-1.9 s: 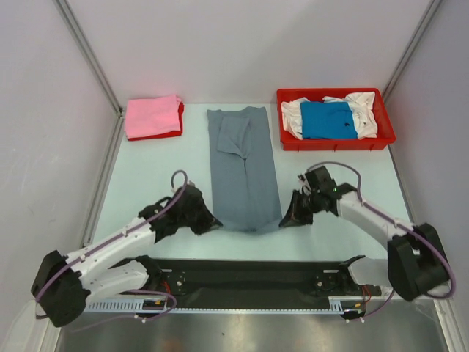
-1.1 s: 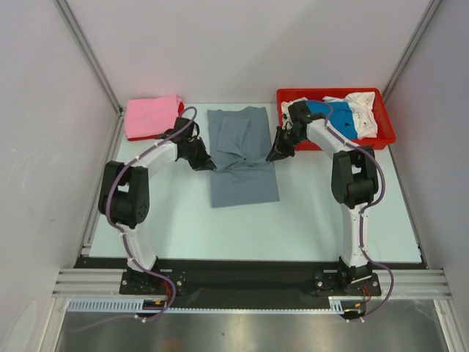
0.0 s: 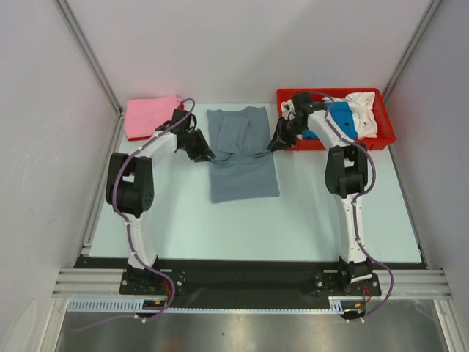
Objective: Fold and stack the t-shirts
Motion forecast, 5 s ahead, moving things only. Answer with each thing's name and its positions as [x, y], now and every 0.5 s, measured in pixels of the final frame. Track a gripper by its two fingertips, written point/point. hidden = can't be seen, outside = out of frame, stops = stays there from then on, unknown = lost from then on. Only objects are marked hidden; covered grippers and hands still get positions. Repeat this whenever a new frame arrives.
grey-blue t-shirt: [242, 155] [242, 155] [242, 155] [242, 155] [242, 155] [242, 155] [242, 155] [242, 155] [242, 156] [244, 173] [246, 199]
robot's left gripper: [210, 159]/[214, 157] [225, 166]/[225, 166] [229, 191]/[229, 191] [224, 203]/[224, 203] [209, 208]/[211, 207] [205, 209]/[213, 205] [209, 206]/[215, 200] [212, 205]/[217, 199] [215, 203]/[215, 203] [213, 218]/[213, 218] [212, 256]/[212, 256]
robot's right gripper: [269, 149]/[272, 151] [269, 166]/[270, 167] [240, 193]/[240, 193] [265, 203]/[265, 203] [294, 198]/[296, 199] [274, 196]/[281, 200] [274, 194]/[280, 198] [272, 194]/[278, 198] [274, 197]/[274, 197] [277, 218]/[277, 218] [284, 252]/[284, 252]

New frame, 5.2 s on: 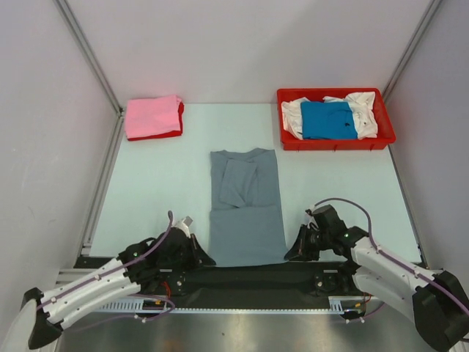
grey-blue t-shirt: [246, 208] [245, 198] [244, 188] [243, 183] [243, 180] [243, 174] [243, 168] stops
robot's left gripper: [214, 264]/[214, 264] [214, 252]/[214, 252] [209, 187]/[209, 187] [209, 162]/[209, 162] [210, 156]/[210, 156] [210, 151]/[210, 151] [211, 148]/[211, 148] [195, 134]/[207, 130] [205, 182]/[215, 179] [215, 174]/[217, 173] [228, 184]/[229, 184]
robot's right gripper: [286, 258]/[286, 258] [288, 249]/[288, 249] [280, 188]/[280, 188] [275, 161]/[275, 161] [273, 156]/[273, 156] [272, 150]/[272, 150] [269, 146]/[270, 146] [266, 127]/[284, 135] [268, 171]/[285, 175] [276, 171]/[280, 172] [240, 182]/[240, 182]

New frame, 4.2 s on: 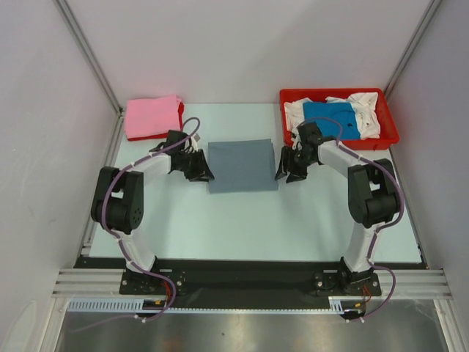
robot's left gripper: [209, 179]/[214, 178] [228, 177]/[228, 177] [228, 184]/[228, 184] [224, 185]/[224, 185] [221, 149]/[221, 149] [226, 150]/[226, 150] [216, 140]/[217, 139] [181, 131]/[198, 127] [156, 160]/[173, 147] [155, 163]/[168, 148] [158, 168]/[172, 153]
robot's right gripper: [276, 179]/[286, 181] [254, 172]/[255, 172] [244, 186]/[244, 186] [274, 190]/[274, 190] [257, 145]/[257, 145] [249, 147]/[249, 147] [260, 122]/[260, 122] [227, 155]/[247, 141] [222, 213]/[227, 198] [217, 206]/[219, 195] [221, 190]/[221, 190]

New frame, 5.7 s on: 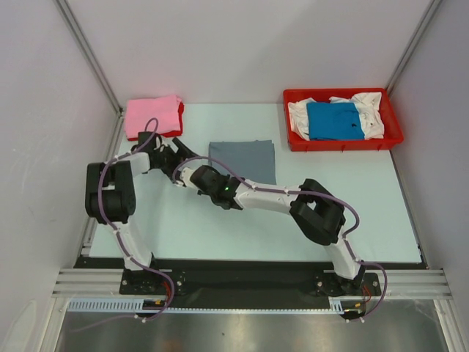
grey-blue t-shirt: [243, 166] [243, 166] [243, 166] [242, 166] [238, 165] [201, 140] [184, 120] [180, 113] [173, 108] [170, 104] [166, 101]
robot's left gripper: [192, 175]/[201, 158] [210, 169]/[219, 152] [214, 163]/[222, 147] [219, 155]/[220, 152] [214, 150]/[214, 150] [192, 114]/[192, 114] [182, 89]/[182, 89] [174, 83]/[174, 83] [166, 79]/[166, 79] [160, 74]/[160, 74] [157, 73]/[157, 73]
robot's right gripper: [221, 179]/[221, 179] [223, 176]/[223, 176] [225, 170]/[225, 170] [224, 170]/[224, 170] [246, 179]/[257, 168] [280, 203]/[294, 195] [268, 205]/[281, 196] [261, 198]/[274, 190] [258, 196]/[271, 188] [255, 195]/[267, 187] [254, 195]/[267, 188]

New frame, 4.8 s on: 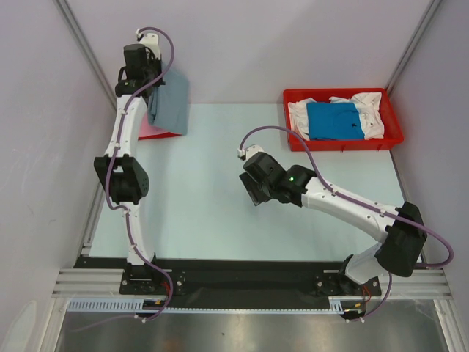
grey-blue t-shirt: [168, 102] [164, 100] [160, 99] [160, 108] [156, 111] [155, 113] [154, 114] [154, 114] [151, 114] stops
robot's left gripper: [159, 73]/[159, 73] [148, 73]/[148, 73] [149, 71]/[149, 71] [146, 82]/[146, 82] [134, 88]/[134, 88] [129, 97]/[129, 97] [124, 97]/[131, 96] [128, 96]/[135, 95] [180, 115]/[186, 114] [189, 119]/[202, 121] [173, 118]/[185, 122]
robot's right gripper: [254, 195]/[267, 188] [252, 195]/[265, 188] [247, 192]/[260, 184] [245, 190]/[257, 183] [241, 190]/[252, 183] [237, 190]/[248, 183] [235, 192]/[246, 185] [235, 198]/[246, 191] [244, 199]/[256, 193] [247, 200]/[259, 195] [247, 200]/[260, 195]

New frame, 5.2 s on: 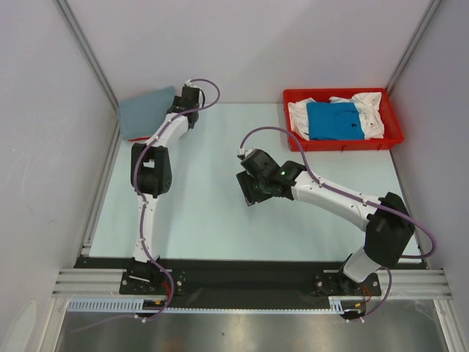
robot's left gripper: [173, 120]/[184, 123] [176, 124]/[184, 126] [182, 128]/[182, 128] [184, 126]/[184, 126] [182, 115]/[186, 116] [160, 113]/[160, 113] [167, 117]/[167, 117] [160, 105]/[160, 105] [162, 117]/[162, 116] [201, 145]/[203, 141] [205, 215]/[207, 213]
robot's right gripper: [247, 200]/[260, 195] [247, 200]/[259, 195] [246, 200]/[259, 195] [246, 199]/[259, 194] [245, 199]/[258, 194] [245, 199]/[257, 194] [244, 194]/[256, 189] [241, 190]/[253, 185] [242, 189]/[255, 185] [271, 210]/[292, 213] [287, 231]/[299, 246]

